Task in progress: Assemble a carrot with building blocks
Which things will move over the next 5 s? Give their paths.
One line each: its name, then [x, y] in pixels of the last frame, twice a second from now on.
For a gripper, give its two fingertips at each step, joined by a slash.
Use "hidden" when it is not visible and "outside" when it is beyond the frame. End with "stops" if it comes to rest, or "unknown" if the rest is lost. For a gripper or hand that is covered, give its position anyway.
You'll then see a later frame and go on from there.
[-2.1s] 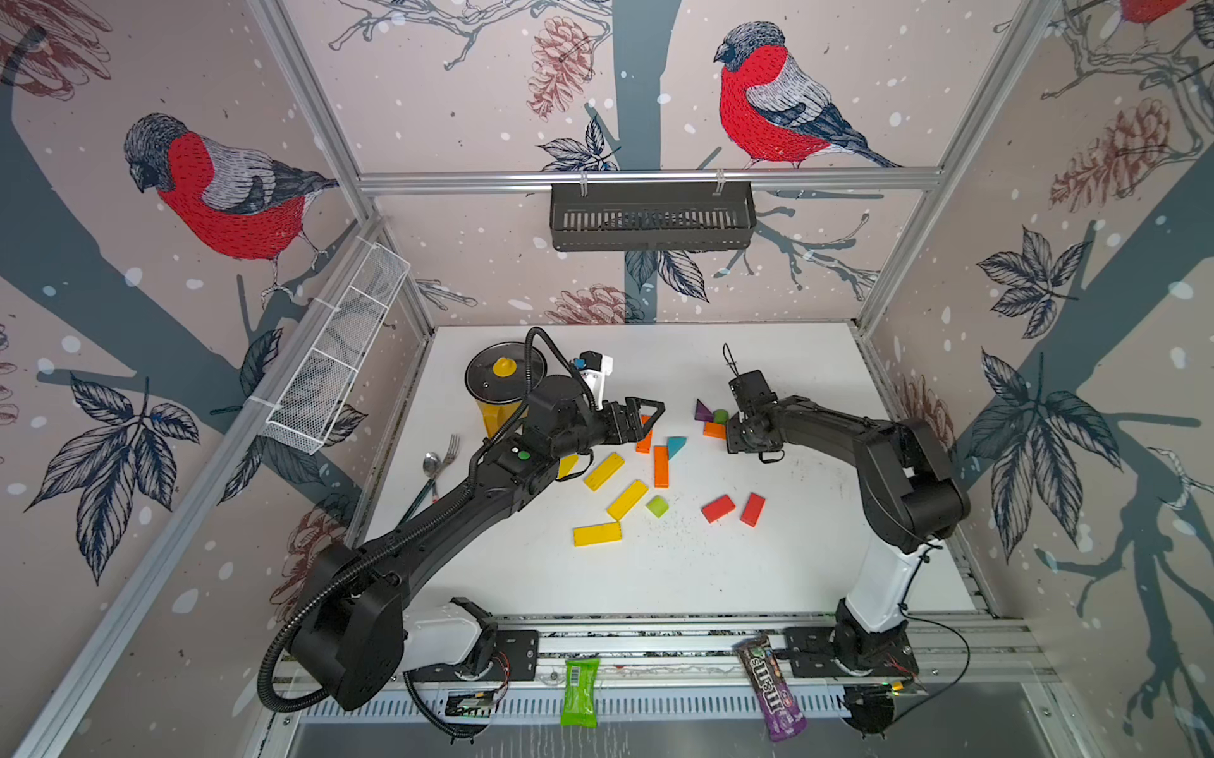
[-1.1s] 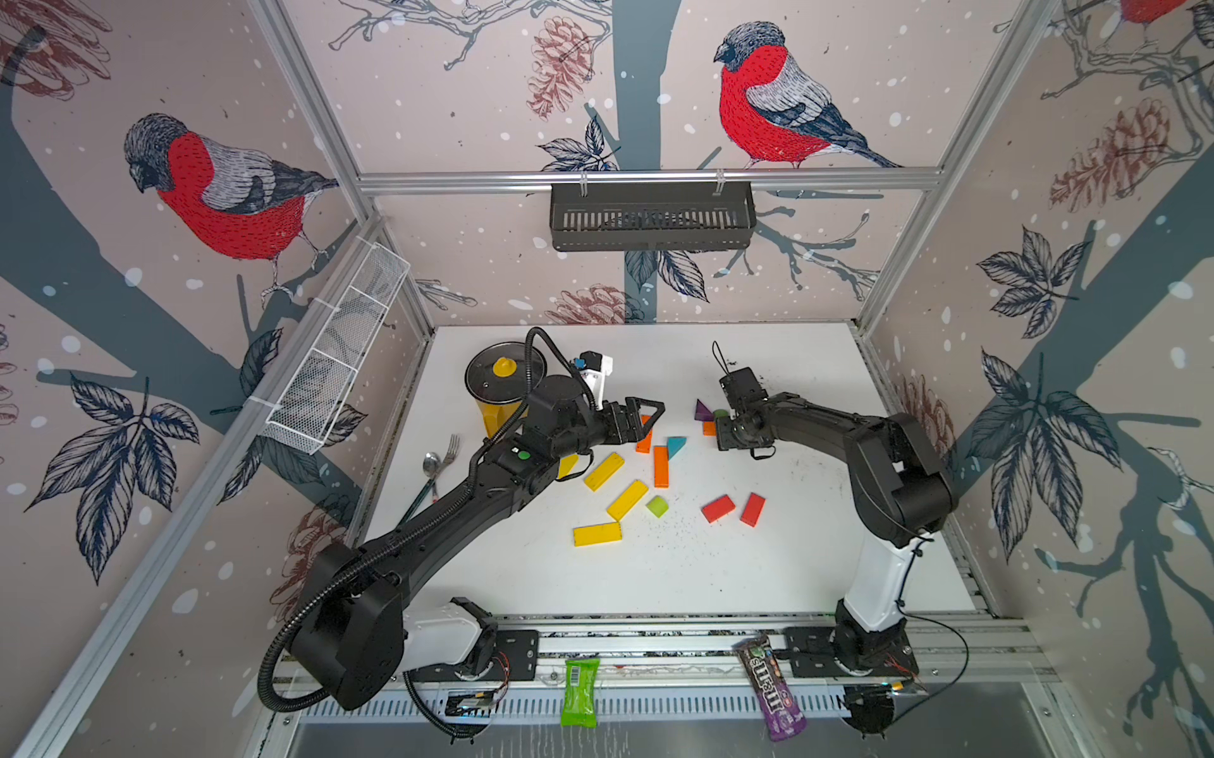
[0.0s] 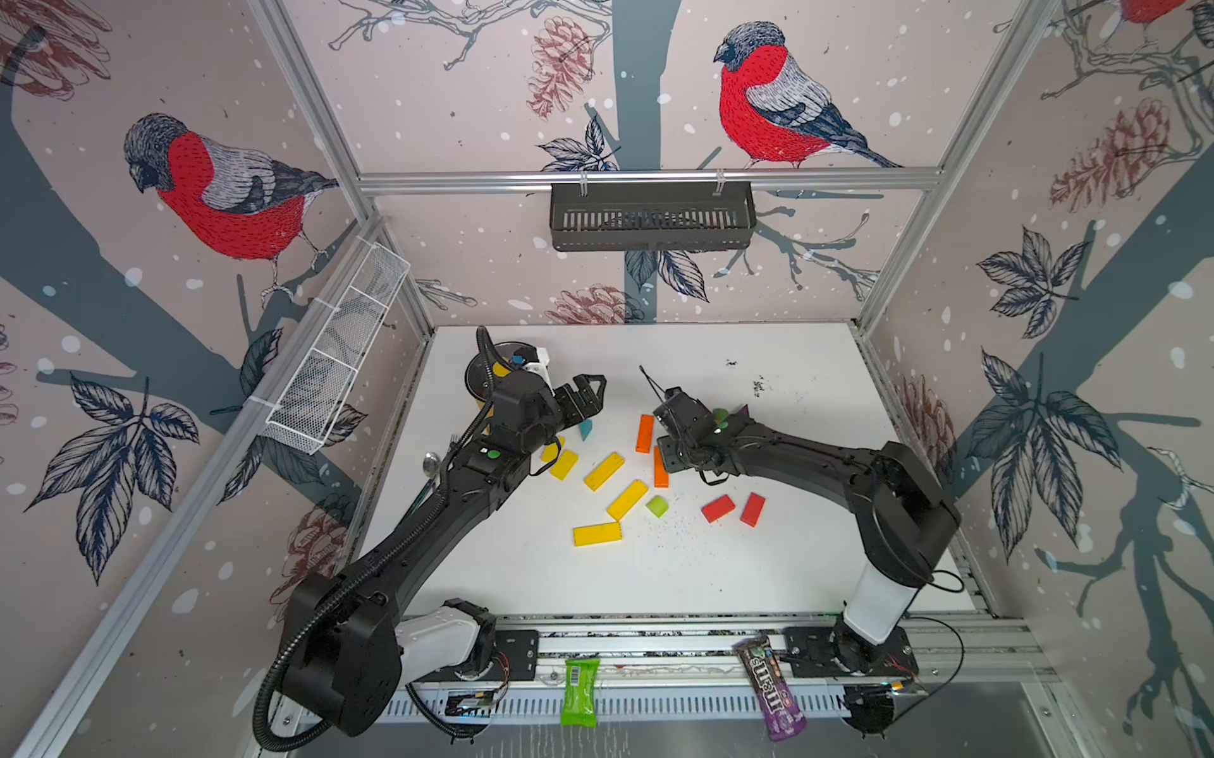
long orange block: [660, 466] hidden hidden hidden hidden hidden [738, 451] hidden hidden hidden hidden
robot's left gripper: [571, 395]/[605, 379] [554, 395]/[584, 374] [563, 396]/[592, 376] [606, 404]/[633, 391] [618, 410]/[646, 399] stops
robot's right gripper: [666, 452]/[692, 445] [652, 472]/[671, 467] [648, 469]/[661, 465] [718, 457]/[732, 455] [713, 463]/[729, 459] [720, 470]/[740, 466] [751, 464]/[773, 464] [734, 444]/[779, 447] [722, 441]/[765, 449] stops

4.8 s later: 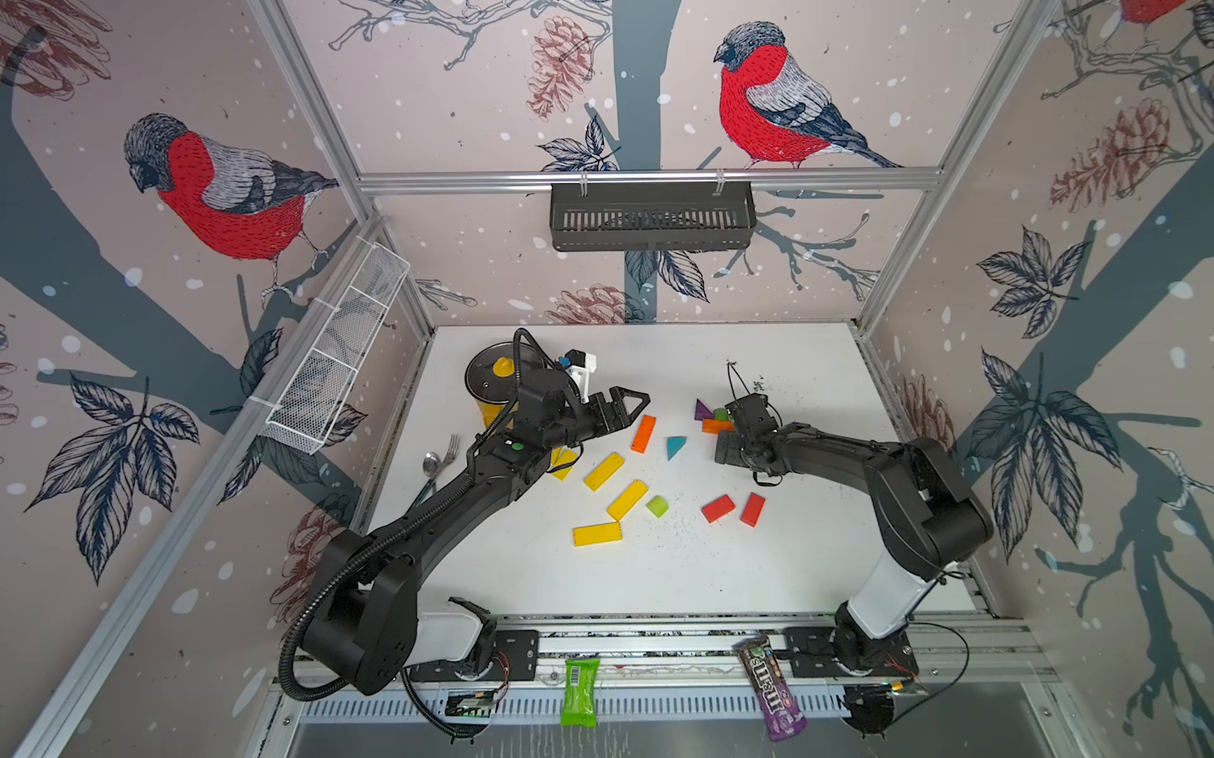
robot's left gripper: [621, 409]/[648, 399] [621, 409]/[648, 399] [621, 409]/[649, 399] [622, 410]/[649, 399] [622, 410]/[649, 400] [622, 410]/[649, 400] [622, 411]/[649, 400] [622, 411]/[649, 400] [622, 411]/[649, 400] [593, 395]/[622, 382] [573, 395]/[602, 378]
robot's right gripper: [724, 450]/[766, 457] [708, 445]/[748, 450] [703, 439]/[742, 444] [702, 439]/[744, 444] [700, 434]/[743, 438] [713, 446]/[756, 449] [701, 438]/[744, 439] [700, 437]/[743, 436] [702, 437]/[745, 436] [659, 424]/[698, 415] [623, 431]/[660, 421]

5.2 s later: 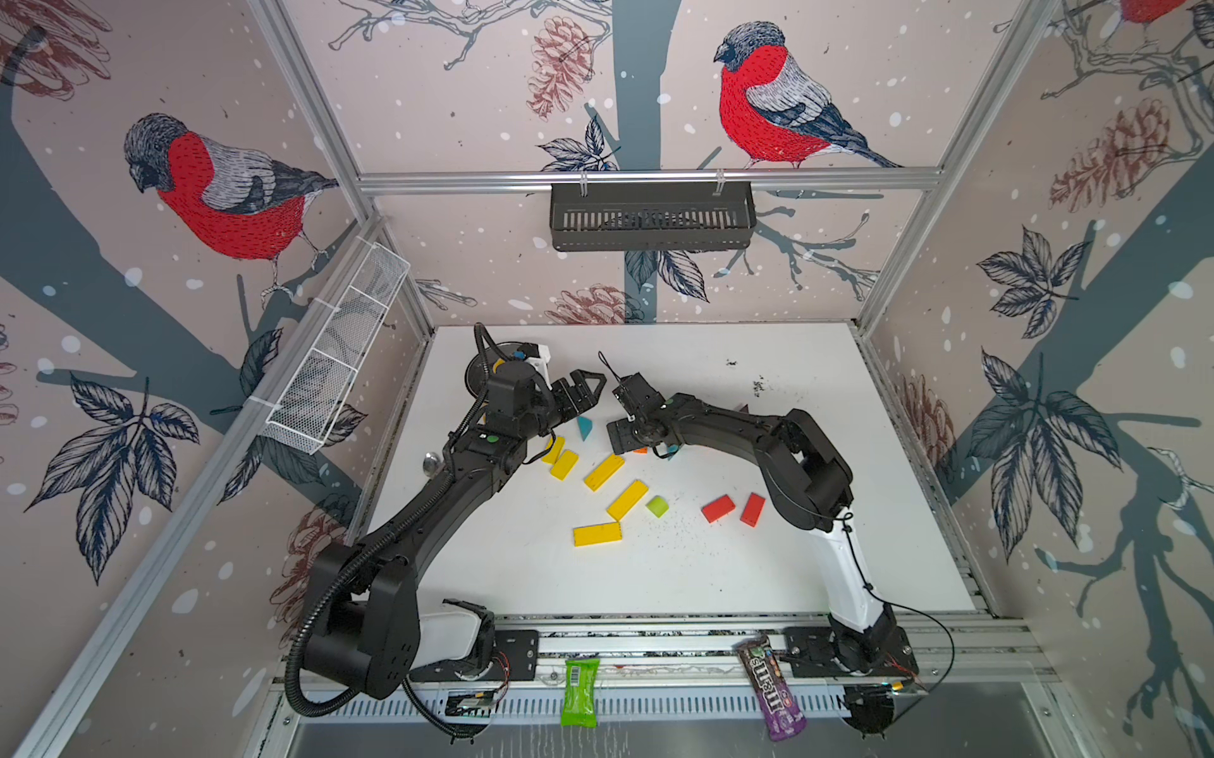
long orange block: [641, 436] [638, 446] [706, 455] [737, 465] [728, 474] [726, 468] [726, 462] hidden hidden hidden hidden
robot's left gripper: [575, 395]/[604, 378] [577, 395]/[605, 378] [591, 397]/[618, 382] [629, 414]/[658, 406] stops
robot's right gripper: [614, 440]/[649, 430] [619, 439]/[630, 435] [685, 419]/[698, 416] [717, 456]/[730, 453] [699, 464]/[722, 455] [715, 476]/[741, 469] [729, 468]/[766, 464] [711, 463]/[753, 457] [708, 465]/[748, 462] [704, 455]/[744, 455] [703, 452]/[744, 454]

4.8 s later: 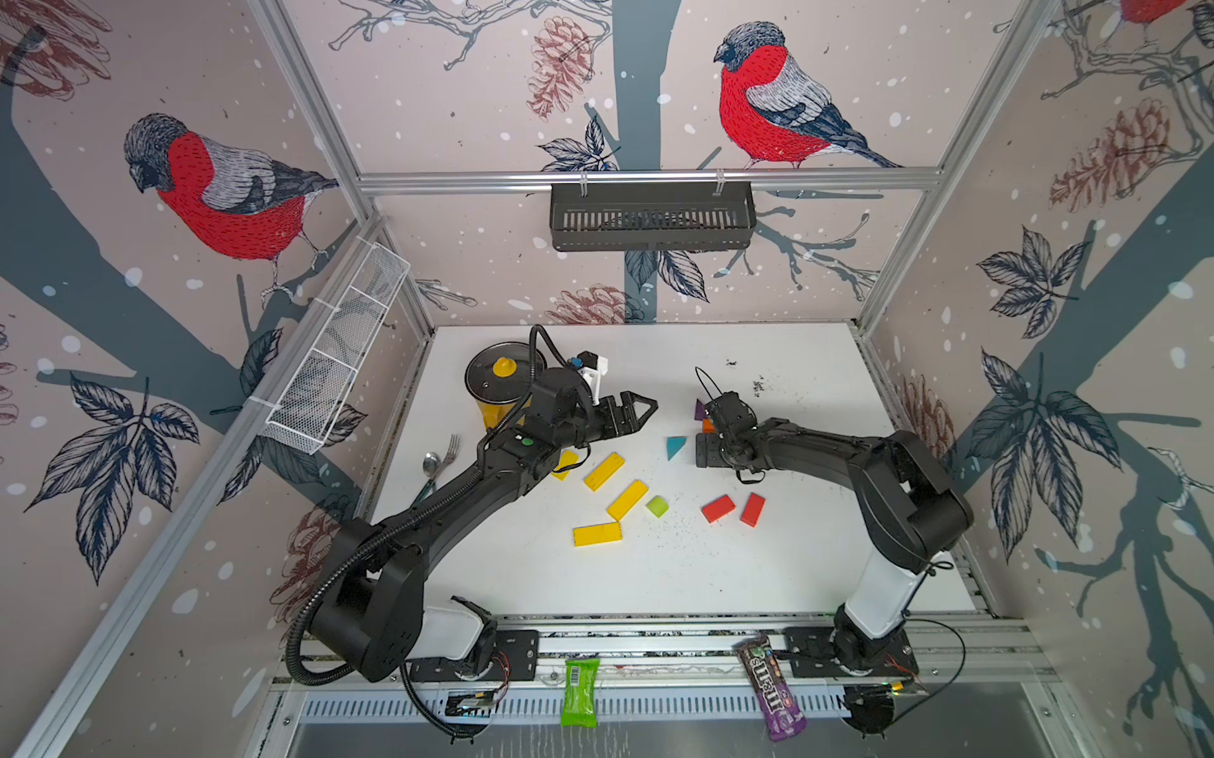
robot's right gripper: [703, 453]/[744, 454] [702, 452]/[746, 454] [712, 447]/[752, 449] [729, 462]/[765, 463] [725, 462]/[760, 463] [717, 458]/[753, 457] [698, 515]/[740, 501] [701, 508]/[729, 498] [701, 515]/[733, 505] [705, 514]/[731, 506] [715, 475]/[742, 473]

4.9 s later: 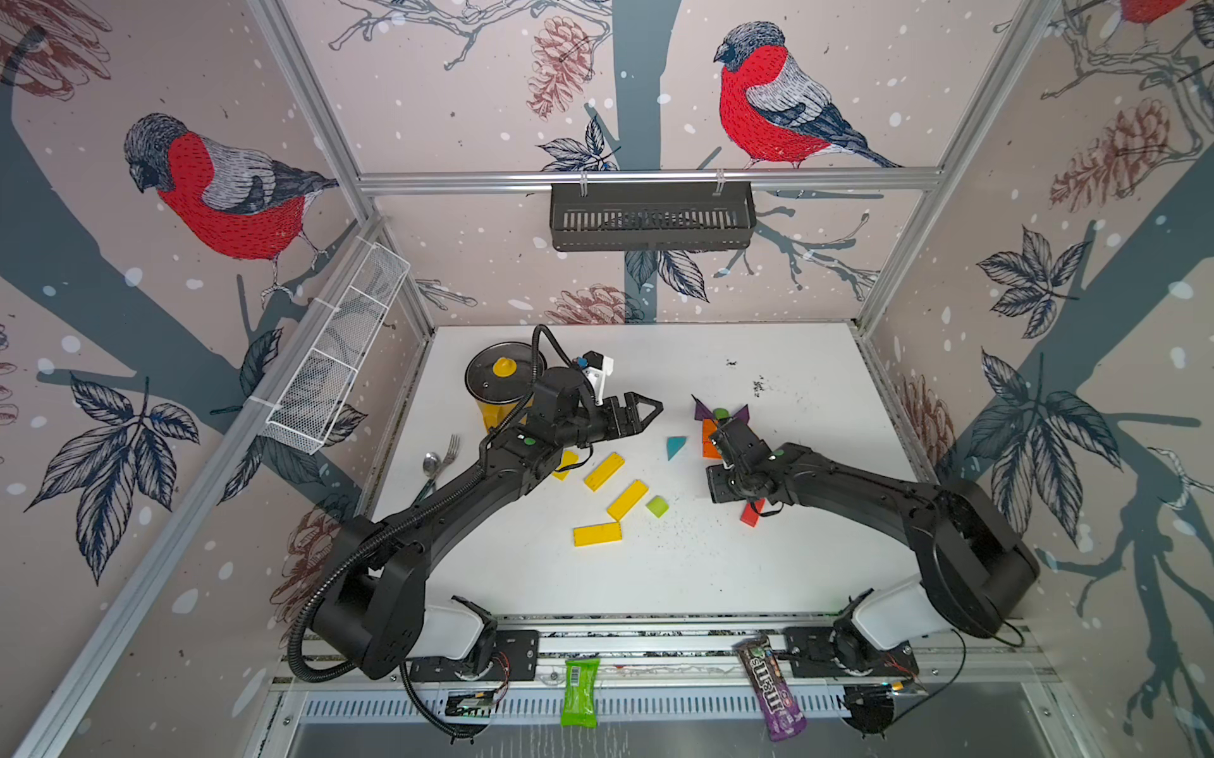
red block: [753, 508] [753, 508] [753, 508] [753, 508] [753, 508] [753, 508] [753, 508] [752, 508] [748, 509] [739, 511] [726, 512]
robot's right gripper: [712, 486]/[739, 482] [714, 466]/[742, 466] [711, 470]/[739, 472] [706, 466]/[740, 468] [723, 470]/[750, 471] [727, 478]/[753, 479] [728, 476]/[755, 477] [741, 475]/[779, 478] [737, 504]/[765, 507] [697, 501]/[725, 500] [707, 517]/[737, 512]

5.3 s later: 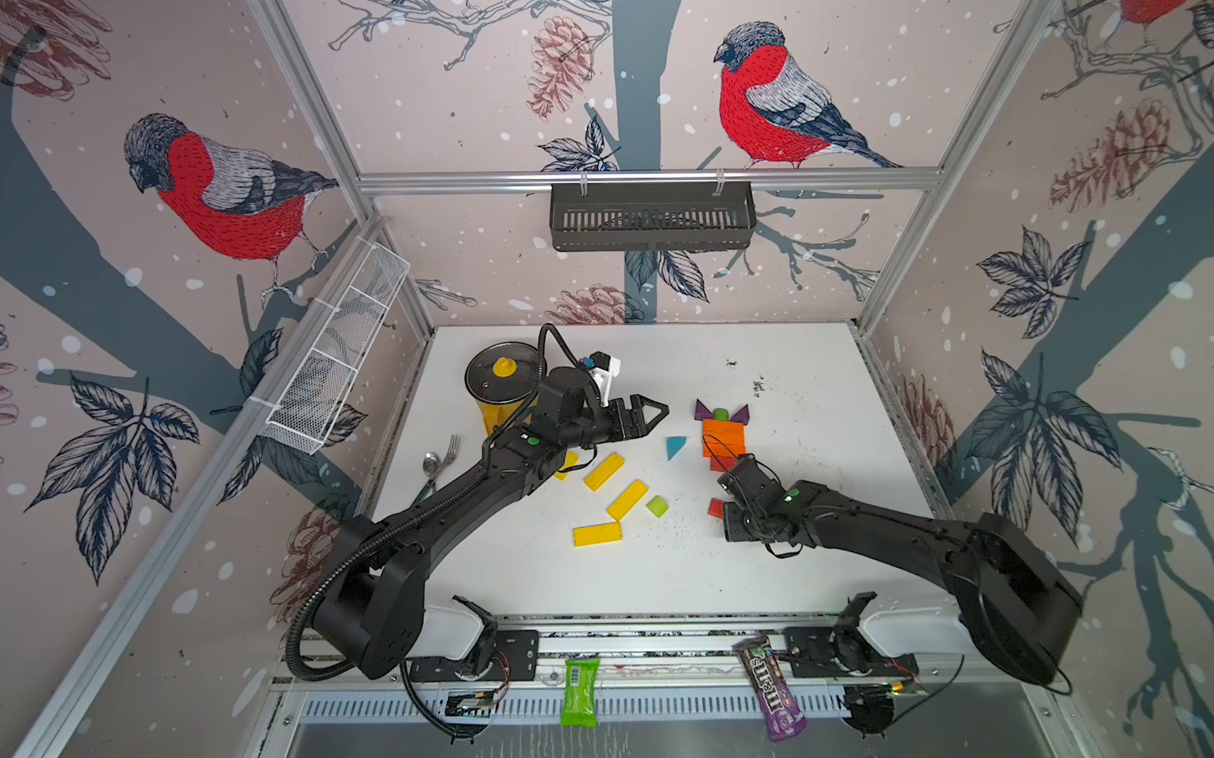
red block: [723, 510] hidden hidden hidden hidden hidden hidden hidden [725, 478] stops
robot's left gripper: [638, 416]/[667, 410] [638, 415]/[667, 409] [638, 416]/[667, 410] [639, 417]/[668, 411] [639, 417]/[668, 410] [639, 417]/[668, 410] [640, 418]/[669, 412] [640, 419]/[669, 412] [628, 412]/[659, 405] [580, 396]/[607, 388] [574, 425]/[597, 420]
robot's right gripper: [727, 523]/[756, 522] [717, 510]/[760, 508] [711, 505]/[748, 506] [711, 503]/[739, 504] [715, 489]/[743, 493] [713, 481]/[740, 484] [710, 477]/[740, 480] [709, 472]/[743, 475] [712, 461]/[745, 462] [676, 425]/[704, 420] [694, 426]/[723, 422]

